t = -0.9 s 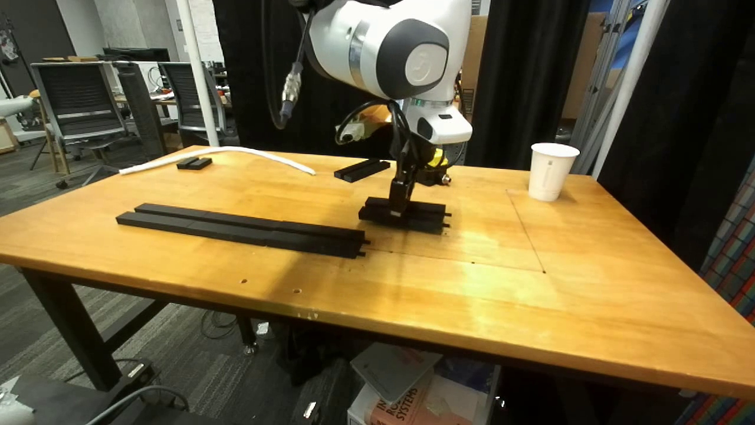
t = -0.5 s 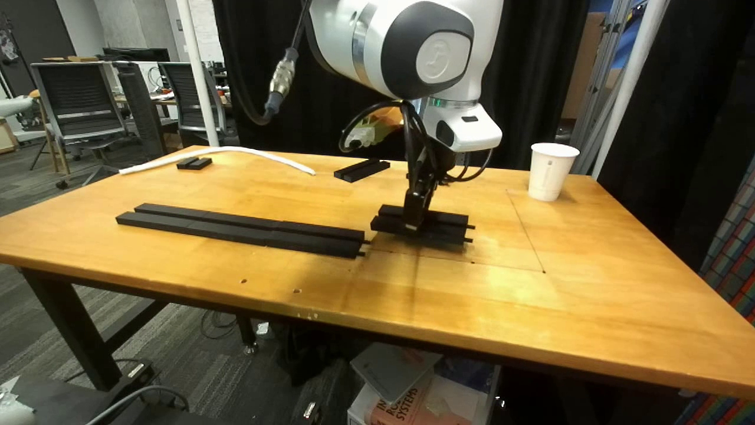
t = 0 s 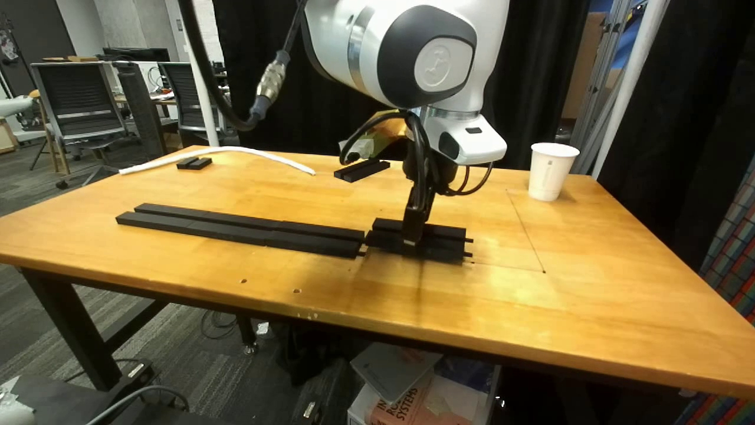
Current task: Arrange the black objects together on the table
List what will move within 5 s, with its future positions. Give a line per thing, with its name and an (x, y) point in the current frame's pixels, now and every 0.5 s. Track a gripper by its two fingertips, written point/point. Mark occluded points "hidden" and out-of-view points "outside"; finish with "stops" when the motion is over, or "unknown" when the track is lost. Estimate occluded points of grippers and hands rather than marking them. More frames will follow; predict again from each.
short black track piece: (418, 240) (411, 249) (405, 247) (398, 245) (392, 243) stops
long black track section: (241, 229) (241, 229) (235, 228) (230, 227) (224, 227) stops
gripper: (409, 253)/(417, 230) (405, 263)/(410, 240) (399, 263)/(402, 239) (391, 260)/(394, 237) (386, 258)/(391, 237) (384, 257)/(390, 236) (381, 258)/(388, 232) (364, 226)/(368, 200) (336, 167)/(324, 143) (299, 133)/(262, 113) (229, 76)/(155, 52)

